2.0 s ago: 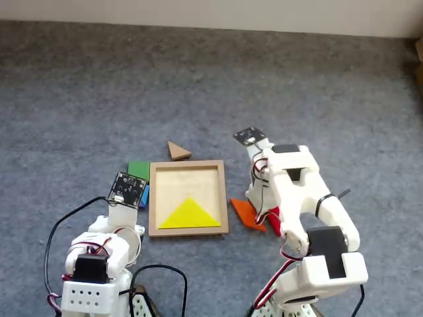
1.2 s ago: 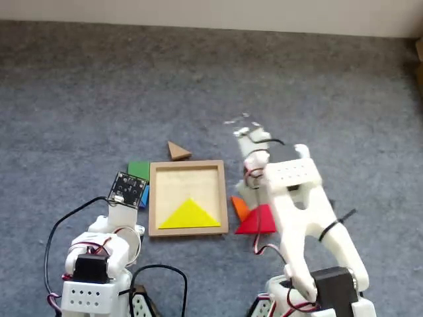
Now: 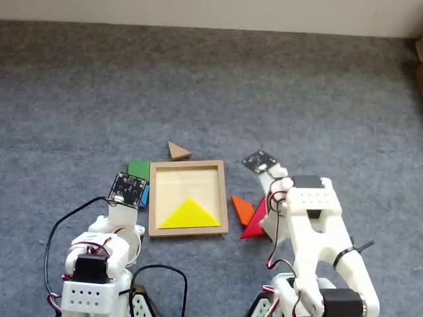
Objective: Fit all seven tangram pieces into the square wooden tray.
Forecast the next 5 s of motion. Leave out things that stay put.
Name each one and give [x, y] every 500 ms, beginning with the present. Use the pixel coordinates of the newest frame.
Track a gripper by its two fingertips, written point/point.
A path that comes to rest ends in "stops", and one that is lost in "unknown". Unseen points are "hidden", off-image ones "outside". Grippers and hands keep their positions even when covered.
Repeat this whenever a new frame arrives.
large red triangle: [259, 223] [254, 212] [249, 204] [246, 201] [229, 186] [228, 182] [226, 182] [218, 183] [214, 183] stops
orange parallelogram: [247, 213] [241, 212] [237, 211] [236, 211] [233, 212] stops
right gripper: [274, 235]/[294, 219] [270, 223]/[291, 208] [269, 212]/[290, 199] [269, 210]/[286, 198] [238, 210]/[254, 197] [246, 195]/[263, 183] [255, 186]/[272, 175] [240, 194]/[255, 182] [232, 191]/[247, 177] [230, 188]/[245, 174] [228, 189]/[244, 175]

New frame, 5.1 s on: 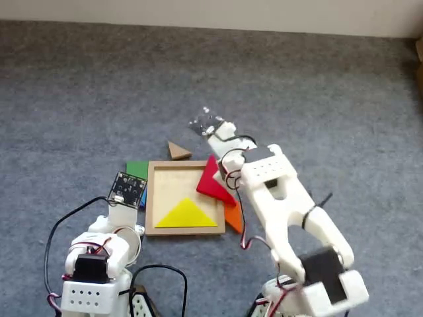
square wooden tray: [185, 197] [173, 202] [173, 202] [173, 202] [173, 202] [173, 202] [173, 202] [171, 202] [168, 202] stops
large yellow triangle: [186, 217] [172, 221] [172, 221] [172, 221] [172, 221] [172, 221] [172, 221] [170, 221] [166, 221] stops
large red triangle: [214, 183] [192, 199] [192, 199] [192, 200] [192, 200] [192, 200] [192, 200] [190, 200] [187, 201] stops
orange parallelogram: [232, 213] [232, 219] [231, 219] [231, 219] [231, 219] [231, 219] [231, 219] [224, 208] [212, 191] hidden hidden
green square: [137, 172] [127, 172] [127, 172] [127, 172] [127, 172] [127, 172] [127, 172] [125, 172] [123, 172] stops
small blue triangle: [140, 193] hidden hidden hidden hidden hidden hidden hidden [123, 190] stops
right gripper: [228, 189]/[243, 176] [213, 211]/[228, 198] [203, 194]/[218, 181] [199, 196]/[215, 183] [218, 216]/[235, 201] [228, 235]/[248, 215] [226, 236]/[243, 216] [221, 223]/[233, 203] [214, 208]/[223, 188] [202, 196]/[208, 176] [188, 188]/[189, 168]

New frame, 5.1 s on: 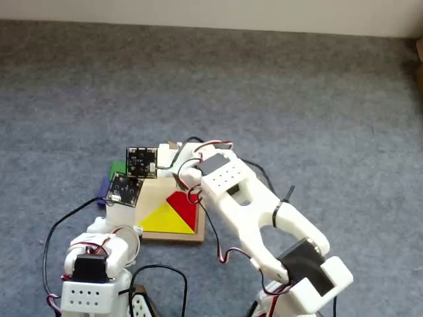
left gripper: [124, 224]/[130, 225] [126, 223]/[131, 225] [126, 223]/[131, 225] [126, 223]/[131, 225] [126, 223]/[131, 225] [110, 219]/[116, 221] [96, 209]/[103, 212] [100, 194]/[124, 199] [103, 177]/[131, 180] [103, 170]/[131, 174] [103, 166]/[128, 173]
right gripper: [185, 186]/[186, 166] [180, 190]/[182, 167] [192, 190]/[202, 167] [249, 211]/[267, 197] [276, 230]/[292, 224] [281, 230]/[291, 228] stops

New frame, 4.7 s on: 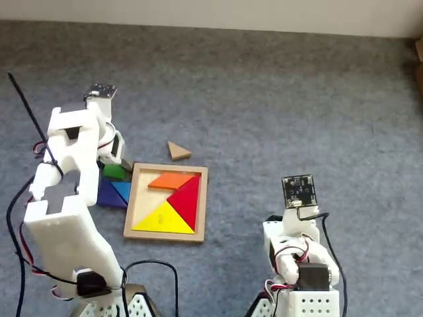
green square: [116, 168] [120, 167] [134, 180] [145, 201] [150, 204] stops
small blue triangle: [123, 190] [123, 190] [123, 190] hidden [123, 190] [123, 190] [119, 186] [115, 183] [114, 182] [114, 182] hidden
left gripper: [103, 168]/[131, 173] [109, 164]/[134, 172] [124, 175]/[147, 187] [134, 194]/[154, 208] [135, 191]/[157, 205] [107, 188]/[128, 197] [100, 187]/[120, 193] [92, 186]/[111, 189] [115, 163]/[138, 164] [156, 150]/[184, 151] [171, 152]/[200, 155]

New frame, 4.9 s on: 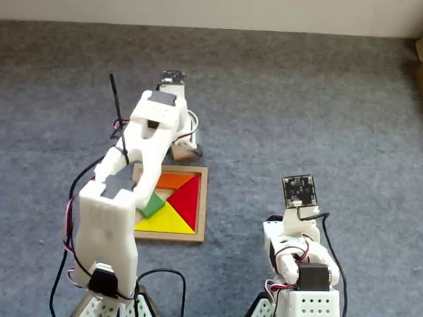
small brown triangle: [180, 152] [183, 153] [180, 154] [181, 155] [183, 154] [184, 152] [181, 148] [174, 159] [168, 177] [165, 187] [176, 190]
left gripper: [170, 152]/[201, 155] [174, 154]/[198, 157] [171, 156]/[192, 162] [172, 157]/[195, 165] [174, 157]/[196, 165] [175, 156]/[197, 164] [173, 154]/[197, 163] [165, 164]/[190, 173] [159, 182]/[182, 187] [157, 191]/[179, 188] [166, 194]/[190, 188]

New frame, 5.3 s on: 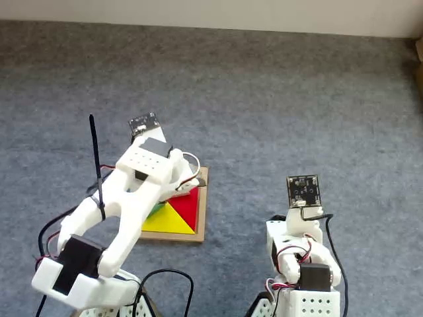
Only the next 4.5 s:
left gripper: [166, 193]/[205, 183] [165, 187]/[194, 178] [168, 189]/[184, 183] [168, 192]/[180, 187] [166, 195]/[178, 191] [162, 195]/[172, 191] [157, 197]/[166, 192] [156, 200]/[165, 196] [155, 202]/[164, 198] [152, 202]/[161, 197]

